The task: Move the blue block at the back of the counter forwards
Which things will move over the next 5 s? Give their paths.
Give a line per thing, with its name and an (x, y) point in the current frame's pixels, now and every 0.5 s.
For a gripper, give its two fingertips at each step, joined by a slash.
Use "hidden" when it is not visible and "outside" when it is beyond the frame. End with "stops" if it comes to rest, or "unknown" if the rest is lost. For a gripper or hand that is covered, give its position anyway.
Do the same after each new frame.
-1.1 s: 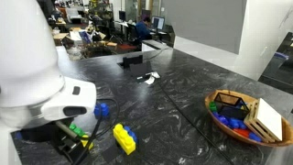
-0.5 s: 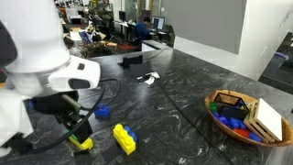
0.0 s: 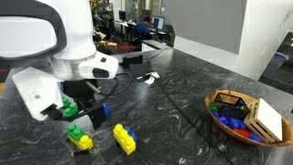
gripper: (98, 127)/(83, 111) (94, 124)/(79, 108) (80, 105)/(72, 91) (87, 99)/(83, 88) (86, 100)/(83, 88) (88, 103)/(91, 91) (90, 103)/(94, 91) (95, 108)/(100, 96) (96, 111)/(102, 100) (95, 111)/(100, 102) (96, 112)/(99, 106)

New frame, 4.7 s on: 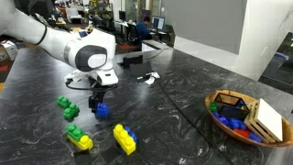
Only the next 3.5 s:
blue toy block: (102, 110) (102, 107) (102, 103) (93, 97) (68, 99) (45, 116) (32, 134) (27, 147)
gripper: (95, 113)/(100, 104) (97, 111)/(99, 107) (99, 105)/(101, 101) (93, 97)/(93, 93) (67, 100)/(65, 96) (43, 116)/(38, 112) (34, 134)/(24, 133) (30, 146)/(18, 147)

